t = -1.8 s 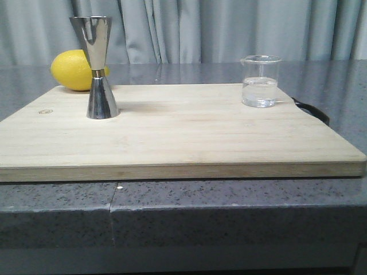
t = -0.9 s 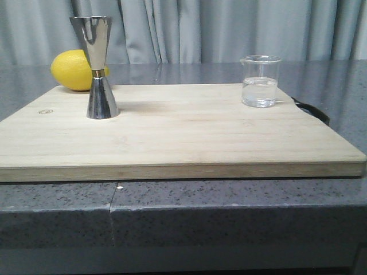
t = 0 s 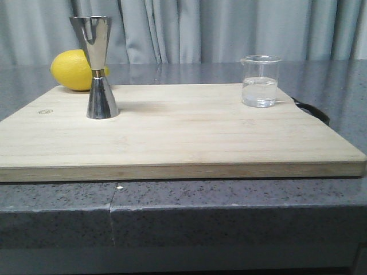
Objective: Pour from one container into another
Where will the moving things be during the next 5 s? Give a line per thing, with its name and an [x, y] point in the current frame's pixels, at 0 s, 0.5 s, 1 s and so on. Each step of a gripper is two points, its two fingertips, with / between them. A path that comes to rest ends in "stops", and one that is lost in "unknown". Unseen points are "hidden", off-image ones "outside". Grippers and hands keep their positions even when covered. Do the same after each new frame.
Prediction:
steel jigger: [96, 66] [96, 66] [96, 66] [96, 66] [96, 66] [96, 66] [96, 66] [96, 66] [98, 61] [100, 26] [100, 4]
robot's left gripper: outside outside outside outside outside [12, 63]/[35, 59] [79, 80]/[94, 79] [121, 77]/[133, 77] [125, 77]/[129, 77] [134, 31]/[137, 28] [132, 3]/outside
robot's right gripper: outside outside outside outside [339, 14]/outside [340, 30]/outside [340, 30]/outside [340, 30]/outside [340, 30]/outside [314, 60]/[354, 55] [274, 74]/[311, 67]

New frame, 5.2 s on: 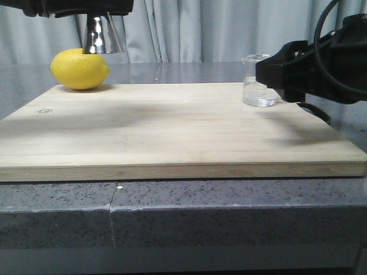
steel jigger: [99, 3] [98, 4] [98, 4] [97, 5] [97, 6] [100, 9] [112, 15] stops
small glass beaker: [260, 81] [260, 81] [254, 81] [249, 76] [247, 69] hidden hidden hidden hidden hidden hidden
robot's left gripper: [132, 3]/outside [132, 4]/[134, 1] [133, 2]/outside [133, 3]/outside [133, 8]/[134, 5] [141, 9]/[142, 5] [155, 14]/[156, 10] stops
robot's right gripper: [263, 72]/[299, 66] [244, 72]/[278, 66] [230, 78]/[262, 72] [232, 78]/[256, 74] [226, 24]/[251, 19] outside outside outside outside outside outside

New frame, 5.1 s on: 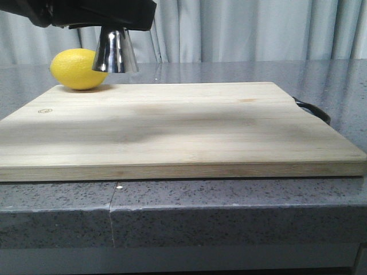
steel jigger: [112, 17] [111, 19] [111, 21] [111, 21] [111, 23] stops
small glass beaker: hidden hidden hidden hidden hidden hidden hidden [244, 49] [246, 62] [248, 75] [250, 81]
robot's left gripper: [155, 16]/[156, 13] [154, 20]/[154, 17] [153, 21]/[154, 19] [153, 23]/[154, 20] stops
robot's right gripper: outside outside outside outside outside outside outside [222, 58]/[240, 51] [237, 71]/[254, 66] [233, 80]/[249, 74] [229, 84]/[250, 76]

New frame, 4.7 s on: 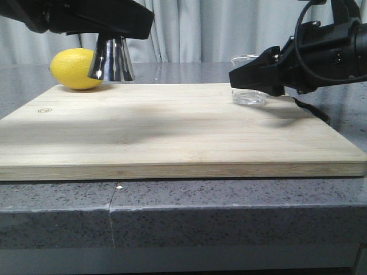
steel jigger: [110, 24] [110, 24] [110, 24] [106, 25] [90, 45] [95, 61] [94, 63] [92, 66] stops
robot's left gripper: [153, 25]/[153, 22] [153, 25]/[153, 22] [152, 26]/[153, 24] [139, 30]/[141, 30] [121, 57]/[123, 57] [123, 74]/[125, 74] [124, 75]/[126, 75] [123, 85]/[126, 86] [115, 90]/[119, 91] [43, 61]/[46, 59] outside
robot's right gripper: [233, 80]/[249, 74] [224, 72]/[246, 64] outside outside outside outside outside outside outside outside outside

